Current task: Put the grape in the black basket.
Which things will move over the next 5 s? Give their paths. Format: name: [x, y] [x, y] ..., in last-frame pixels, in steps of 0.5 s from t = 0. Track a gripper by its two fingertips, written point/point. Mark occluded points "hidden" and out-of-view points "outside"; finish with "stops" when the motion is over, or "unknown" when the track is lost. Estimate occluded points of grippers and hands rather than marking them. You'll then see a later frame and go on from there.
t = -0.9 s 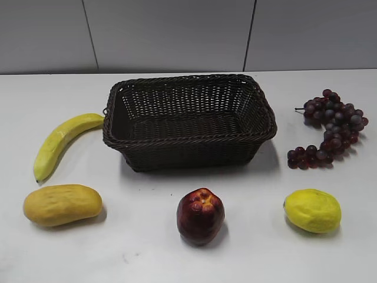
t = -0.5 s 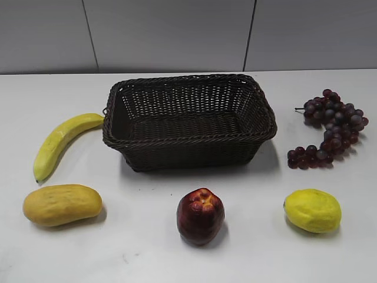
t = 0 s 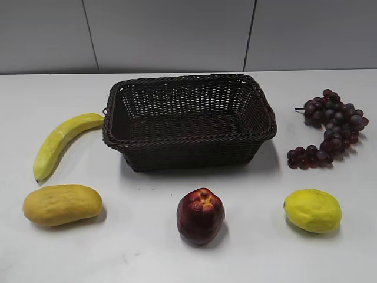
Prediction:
bunch of purple grapes: [332, 127] [332, 127] [332, 127] [332, 127] [334, 121] [342, 100] [349, 80] [353, 50] [272, 19] [193, 53] [176, 82]
robot's right gripper: outside outside [376, 96]/outside [347, 90]/outside [337, 123]/[367, 118] [339, 122]/[352, 119] [352, 99]/[357, 98] outside outside [193, 9]/[198, 7] [182, 92]/[186, 90]

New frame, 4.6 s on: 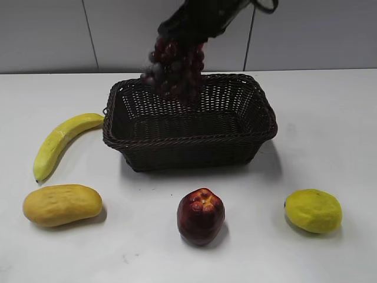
bunch of purple grapes: [175, 70] [176, 87] [177, 105] [177, 119] stops
robot's right gripper: [183, 41]/[188, 39] [182, 101]/[186, 99] [177, 120]/[202, 107] [196, 57]/[223, 45] [287, 13]/[319, 5] [372, 26]/outside outside outside outside outside outside

